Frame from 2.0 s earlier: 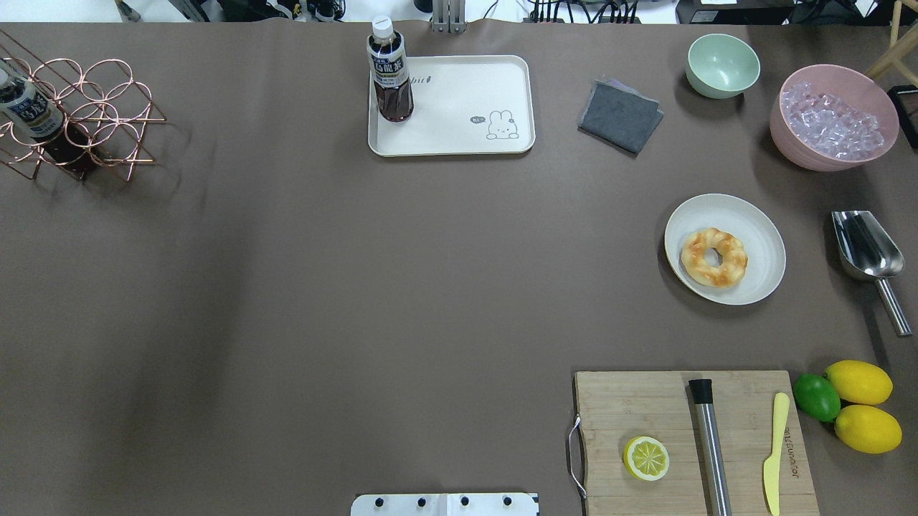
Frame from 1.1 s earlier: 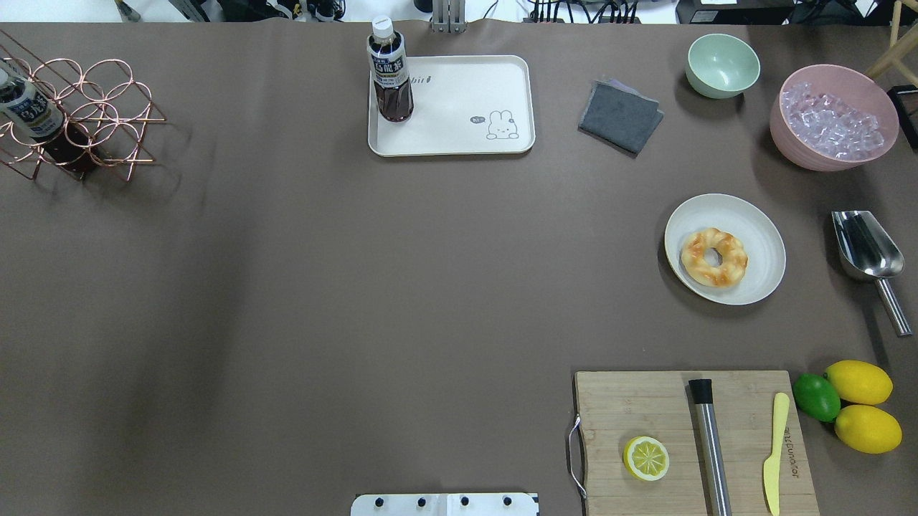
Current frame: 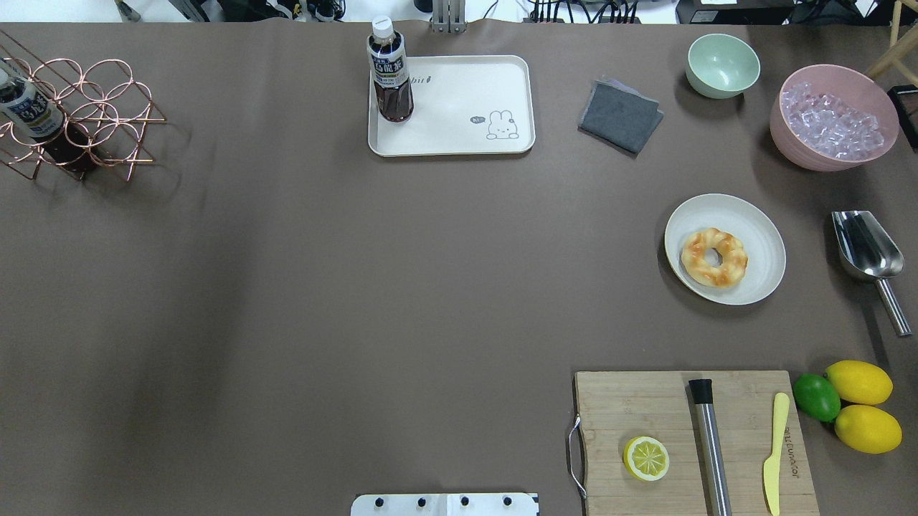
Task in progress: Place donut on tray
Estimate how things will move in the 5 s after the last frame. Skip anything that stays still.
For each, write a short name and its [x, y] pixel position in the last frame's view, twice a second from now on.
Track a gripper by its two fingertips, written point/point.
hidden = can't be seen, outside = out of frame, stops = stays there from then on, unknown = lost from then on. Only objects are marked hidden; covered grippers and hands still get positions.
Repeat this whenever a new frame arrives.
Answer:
white round plate: [724, 249] [724, 249] [724, 249] [724, 249] [724, 249] [724, 249] [724, 249] [724, 249] [717, 249] [700, 243] [666, 207]
golden donut: [714, 258] [714, 258] [714, 258] [714, 258] [714, 258] [714, 258] [714, 258] [714, 258] [705, 258] [688, 252] [653, 216]
black robot gripper: outside outside [789, 215]/[793, 222] [775, 219]/[780, 226] [749, 228]/[753, 235] [753, 232]/[758, 239] [755, 236]/[759, 243] [758, 244]/[763, 249] [762, 254]/[765, 255] [752, 245]/[755, 247] [720, 212]/[723, 213]

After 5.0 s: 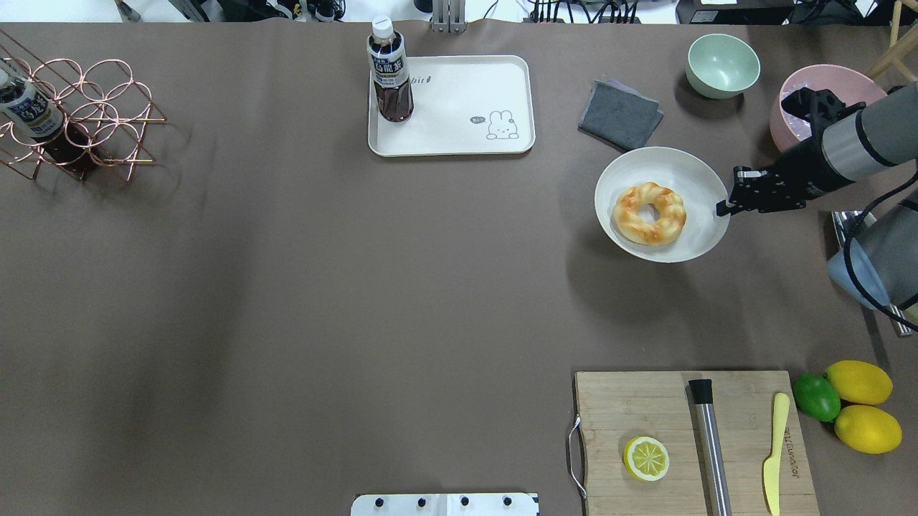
white round plate: [663, 204] [592, 163] [575, 155] [518, 109] [480, 95] [472, 98] stops
golden donut: [650, 214] [581, 173] [564, 164] [508, 117] [470, 102] [460, 105] stops
black robot gripper: [717, 209]/[720, 211] [644, 169]/[647, 171] [627, 161]/[630, 163] [567, 118]/[569, 120] [525, 99]/[528, 102] [506, 94]/[514, 101] [526, 89]/[536, 98] [582, 84]/[588, 90] [734, 145]/[739, 151] outside outside

